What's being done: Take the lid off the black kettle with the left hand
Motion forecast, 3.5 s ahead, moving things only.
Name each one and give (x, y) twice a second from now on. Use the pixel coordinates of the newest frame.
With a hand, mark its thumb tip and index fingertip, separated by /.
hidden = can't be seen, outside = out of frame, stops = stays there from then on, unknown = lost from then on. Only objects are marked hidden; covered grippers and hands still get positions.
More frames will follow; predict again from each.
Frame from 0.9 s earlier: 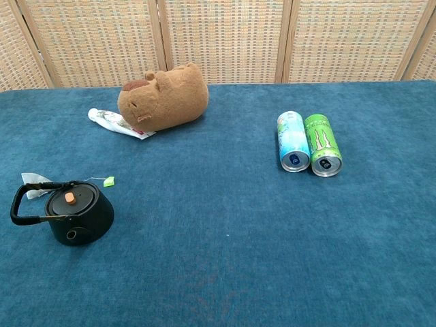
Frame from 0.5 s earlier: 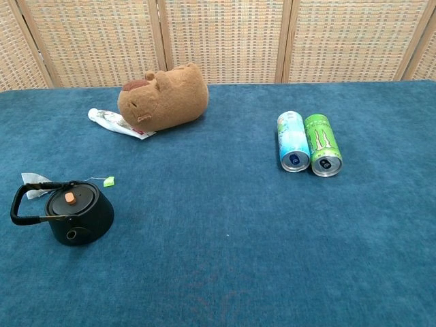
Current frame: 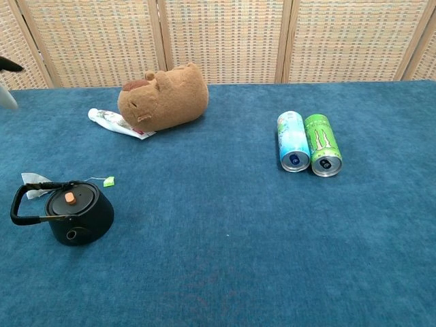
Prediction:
black kettle lid with orange knob: (72, 200) (72, 200) (72, 200) (72, 200) (72, 198) (71, 166) (54, 134) (31, 153)
five-fingered robot hand: (0, 136)/(16, 108) (12, 189)/(56, 160) (39, 204)/(67, 187) (53, 203)/(72, 191) (62, 199)/(74, 190) (60, 166)/(69, 157) (43, 135)/(50, 126) (21, 154)/(27, 146)

